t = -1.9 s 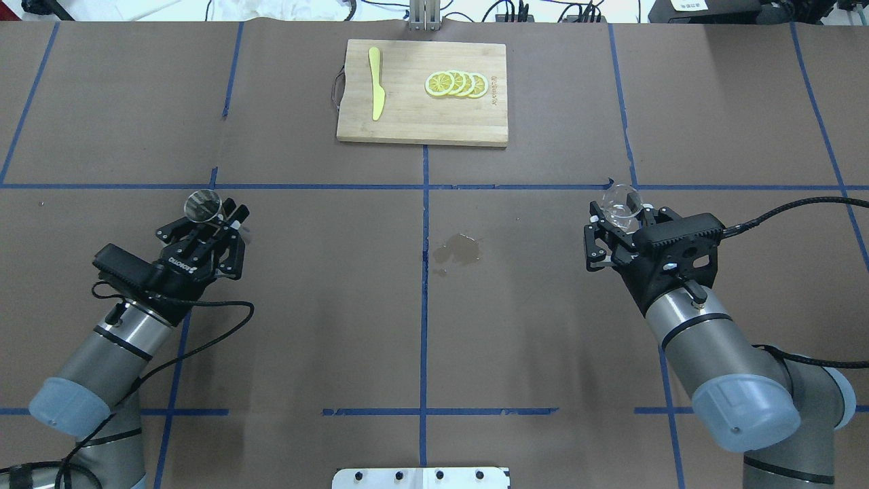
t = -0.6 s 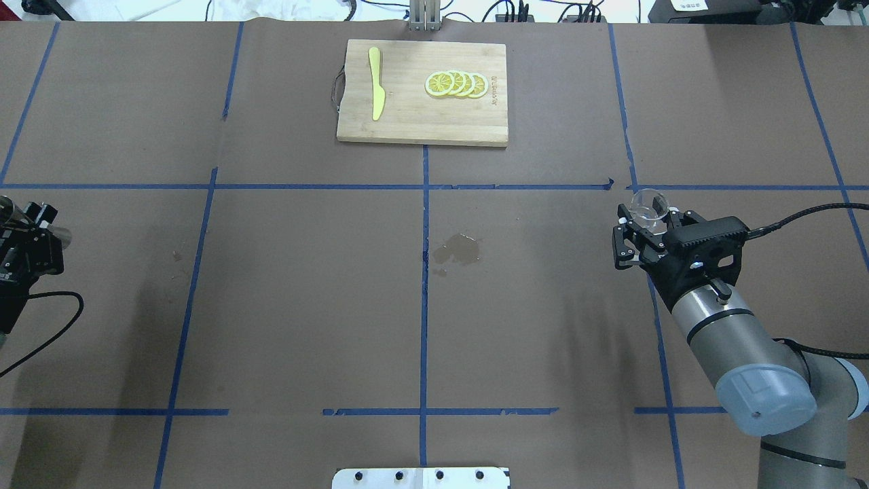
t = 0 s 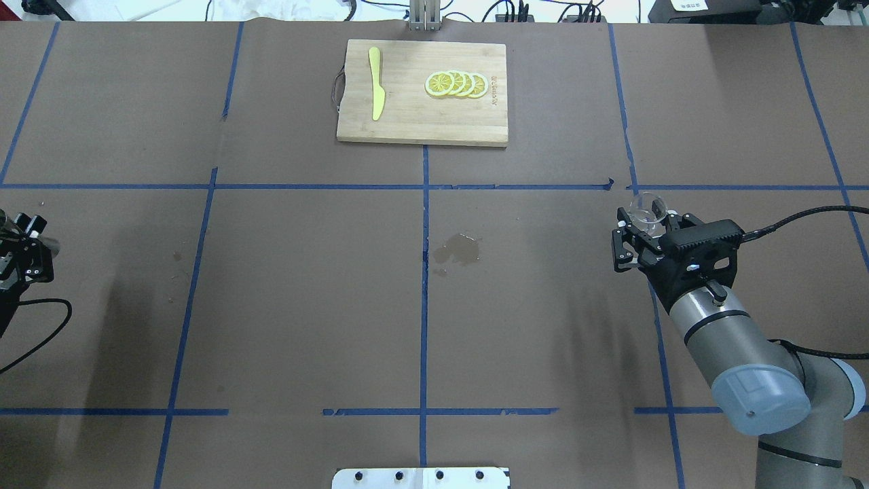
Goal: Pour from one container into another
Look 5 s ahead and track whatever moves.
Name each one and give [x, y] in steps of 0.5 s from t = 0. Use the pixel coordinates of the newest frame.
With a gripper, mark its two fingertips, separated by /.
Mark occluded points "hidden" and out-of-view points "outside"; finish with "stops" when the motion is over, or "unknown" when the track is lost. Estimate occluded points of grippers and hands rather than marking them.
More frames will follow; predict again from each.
steel jigger: [19, 232] [38, 242] [50, 249] [62, 257] [73, 263] [79, 266] [85, 268] stops
robot's left gripper: [29, 217]/[42, 218] [49, 227]/[61, 229] [65, 239]/[76, 240] [71, 243]/[82, 244] [83, 250]/[94, 251] [95, 251]/[106, 253] [97, 252]/[108, 254] [97, 253]/[112, 256] [76, 256]/[125, 263] [68, 257]/[117, 264] [67, 266]/[117, 274]

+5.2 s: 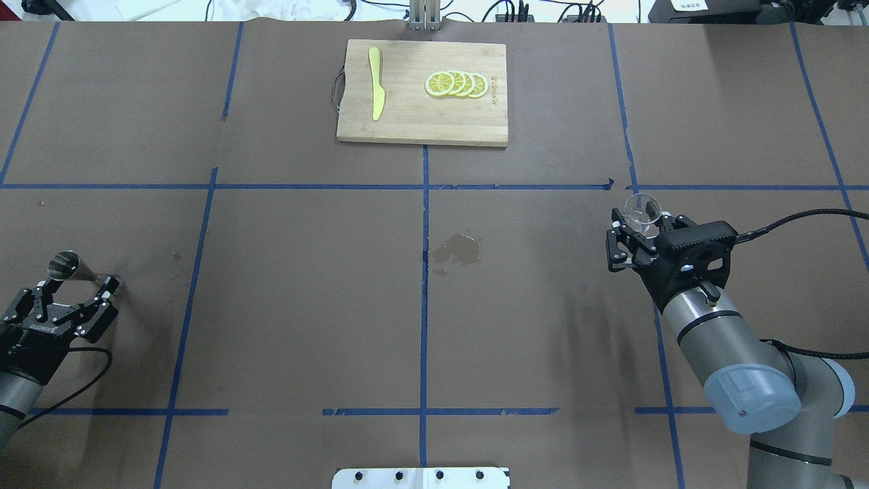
small clear glass beaker: [641, 215] [641, 214] [641, 213] [641, 213] [641, 214] [641, 215] [640, 217] [636, 229] [632, 249] [636, 260] [641, 270]
robot's left gripper: [65, 271]/[114, 280] [66, 296]/[113, 307] [57, 317]/[102, 329] outside/[45, 320] outside/[7, 305] outside outside outside outside outside outside
robot's right gripper: [615, 208]/[646, 202] [615, 208]/[646, 202] [615, 208]/[646, 202] [615, 208]/[646, 202] [616, 207]/[646, 201] [616, 207]/[647, 202] [614, 212]/[644, 205] [611, 224]/[639, 218] [608, 241]/[636, 238] [611, 257]/[638, 254] [620, 263]/[647, 261]

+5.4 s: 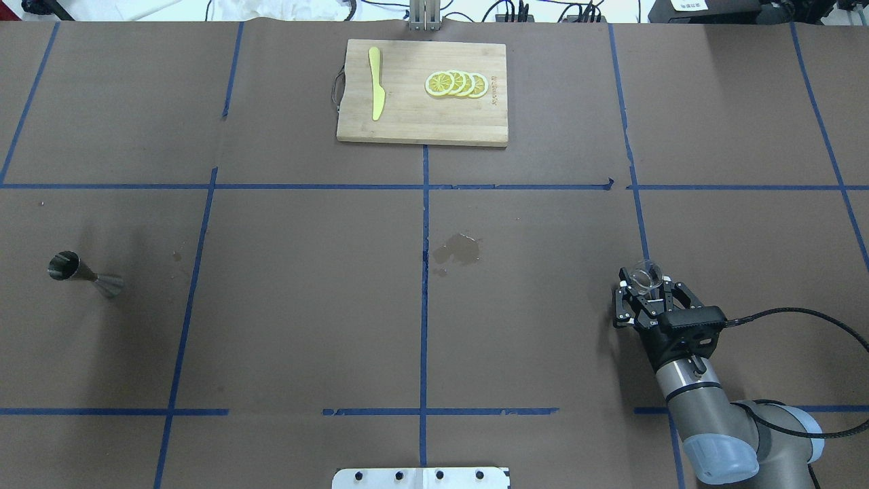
robot's right gripper: [622, 267]/[649, 264] [621, 269]/[648, 266] [614, 273]/[655, 268] [609, 281]/[658, 275] [612, 296]/[662, 289] [631, 321]/[681, 310] [675, 332]/[723, 319] [698, 318]/[746, 304] [742, 263]/[790, 247] [810, 189]/[862, 169] outside

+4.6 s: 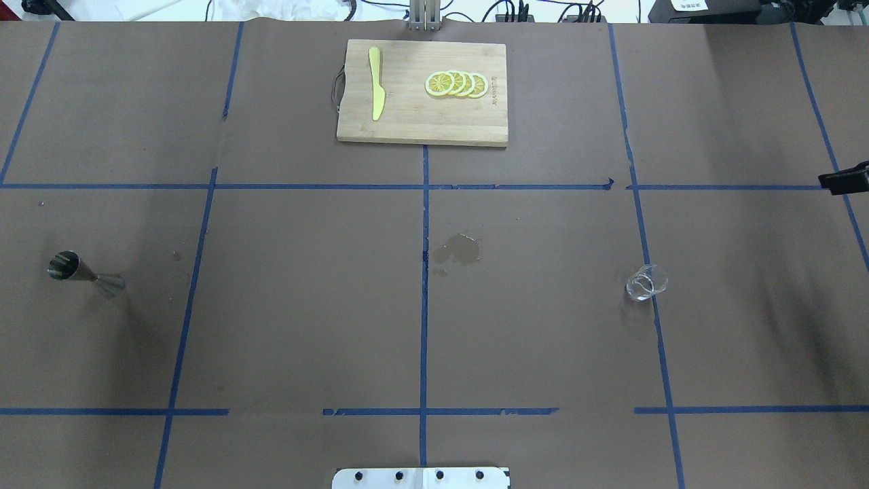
robot's right gripper: [827, 181]/outside outside outside outside outside outside outside outside outside outside outside

